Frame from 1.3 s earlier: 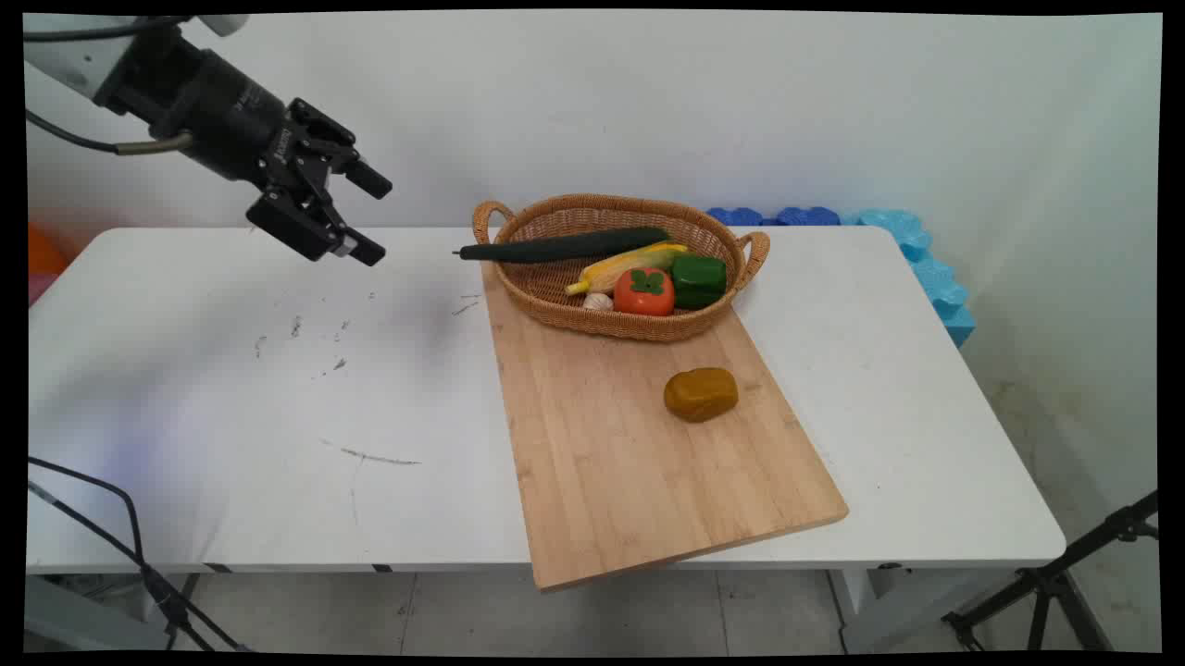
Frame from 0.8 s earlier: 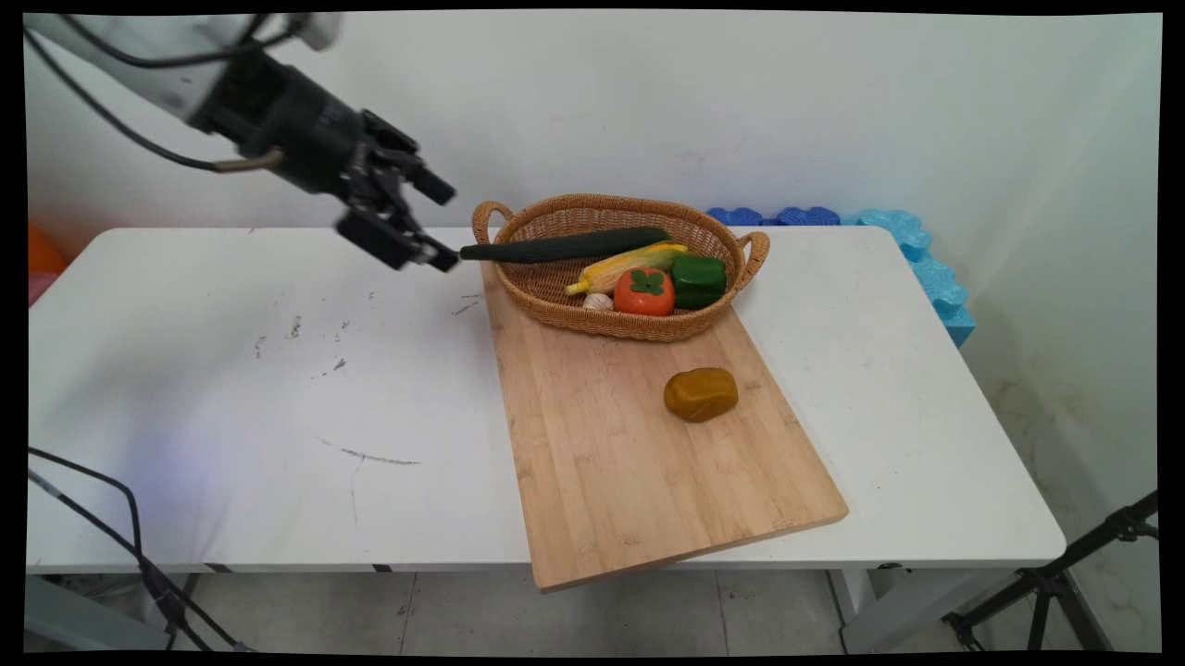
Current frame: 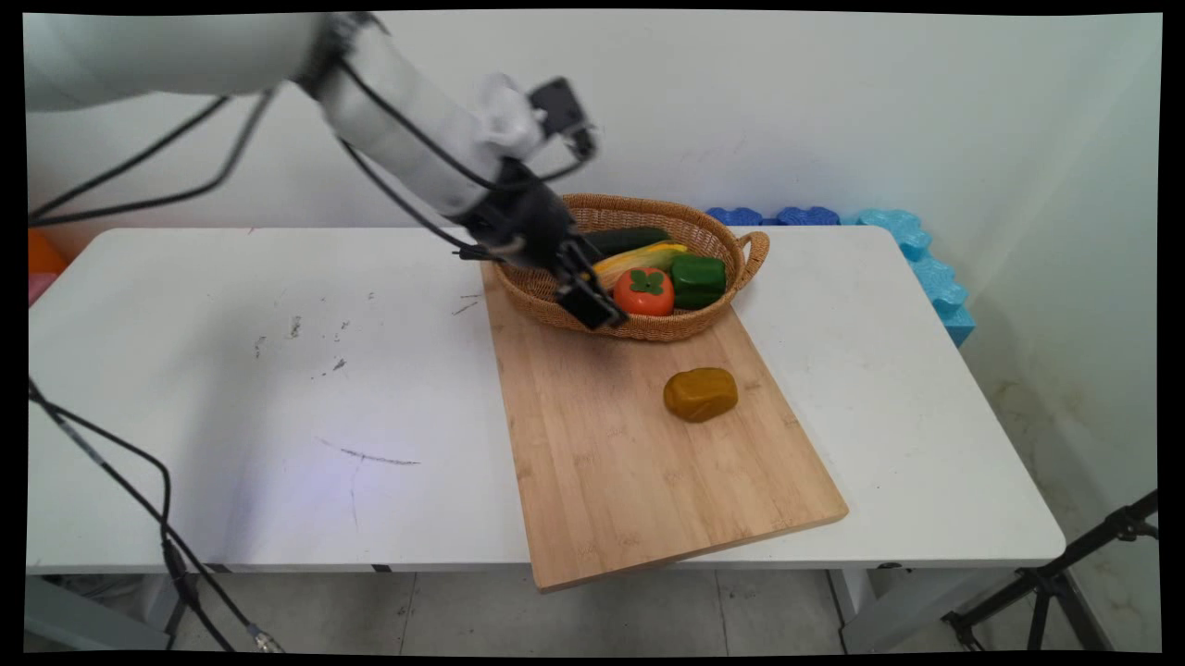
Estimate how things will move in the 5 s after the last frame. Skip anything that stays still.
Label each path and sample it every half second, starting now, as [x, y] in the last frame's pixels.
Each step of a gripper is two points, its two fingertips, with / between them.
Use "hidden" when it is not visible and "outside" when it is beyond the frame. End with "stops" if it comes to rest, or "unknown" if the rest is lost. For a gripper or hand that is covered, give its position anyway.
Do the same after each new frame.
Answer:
brown potato: [700, 394] [700, 394] [700, 394] [700, 394] [703, 398] [705, 386] [682, 330] [625, 249] [580, 218] [559, 236] [541, 252]
black robot gripper: [600, 261]/[618, 322] [642, 299]/[659, 353] [683, 336]/[699, 385] [702, 361]/[716, 406] [706, 377]/[715, 413] [706, 370]/[712, 403] [681, 314]/[682, 348] [630, 232]/[625, 264] [591, 203]/[585, 231] [571, 223]/[566, 248] [554, 240]/[550, 263]

